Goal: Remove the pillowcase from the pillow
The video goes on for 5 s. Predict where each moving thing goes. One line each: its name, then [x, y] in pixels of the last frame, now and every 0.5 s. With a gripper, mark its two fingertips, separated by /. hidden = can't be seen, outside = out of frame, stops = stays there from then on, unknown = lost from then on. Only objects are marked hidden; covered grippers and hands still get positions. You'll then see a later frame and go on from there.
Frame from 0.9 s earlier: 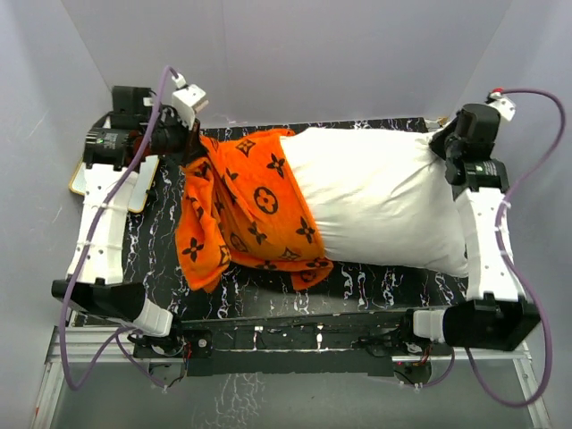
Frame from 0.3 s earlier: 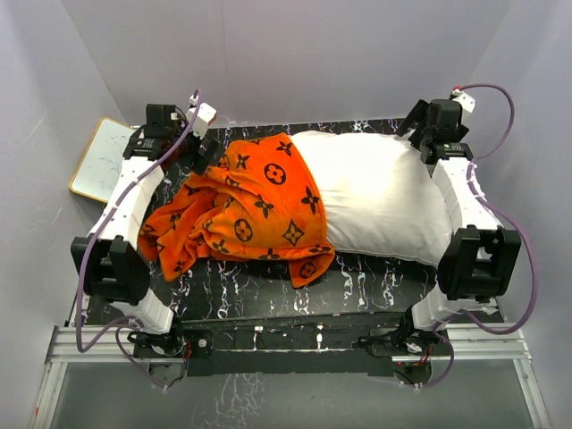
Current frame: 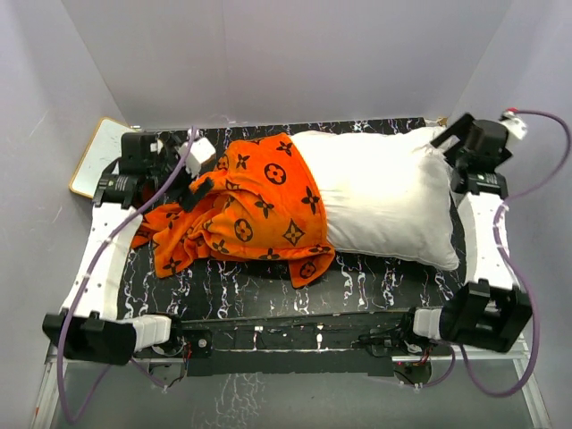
white pillow: [333, 197] [333, 197] [330, 193] [330, 183] [335, 177] [335, 170] [314, 181] [298, 190] [300, 187] [304, 183] [308, 177]
orange patterned pillowcase: [248, 211] [250, 209] [250, 205] [245, 184] [232, 173] [220, 161] [191, 173] [197, 183] [204, 178] [209, 174] [215, 171]
robot's left gripper: [184, 168]/[206, 195] [202, 228]/[216, 251] [217, 230]/[218, 231] [183, 182]/[184, 183] [139, 187]/[140, 188] [137, 150]/[138, 150] [111, 164]/[112, 164] [180, 182]/[181, 183] [197, 149]/[198, 150] [200, 122]/[202, 123] [225, 124]/[226, 125]
robot's right gripper: [439, 136]/[464, 159] [417, 170]/[437, 194] [402, 176]/[415, 192] [412, 178]/[413, 180] [422, 179]/[423, 181] [429, 167]/[429, 169] [449, 171]/[450, 173] [405, 160]/[419, 185] [387, 203]/[406, 226] [368, 231]/[385, 248] [341, 230]/[358, 238]

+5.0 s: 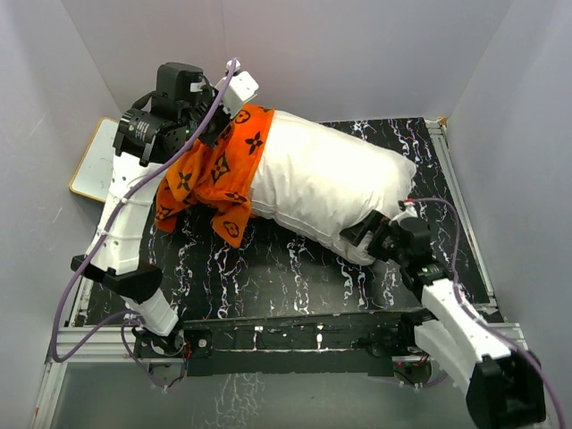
white pillow: [307, 179] [314, 161] [343, 161] [340, 169] [342, 183] [338, 190] [335, 188] [327, 176] [323, 172] stops
orange patterned pillowcase: [214, 172] [226, 168] [231, 155] [210, 156] [186, 153] [165, 150] [164, 153] [202, 201] [209, 216] [205, 222] [201, 229]
robot's left gripper: [226, 124]/[227, 125] [168, 108]/[169, 110] [135, 86]/[137, 87] [106, 89]/[108, 90] [81, 66]/[83, 67] [62, 9]/[65, 11] outside [187, 99]/[204, 115] [193, 147]/[219, 173] [166, 178]/[199, 183] [179, 217]/[208, 218]
robot's right gripper: [342, 231]/[361, 241] [394, 188]/[396, 190] [424, 199]/[425, 202] [425, 203]/[426, 206] [428, 208]/[429, 211] [427, 209]/[428, 212] [416, 209]/[417, 212] [397, 205]/[400, 209] [406, 182]/[424, 208] [420, 206]/[444, 228] [407, 212]/[434, 229]

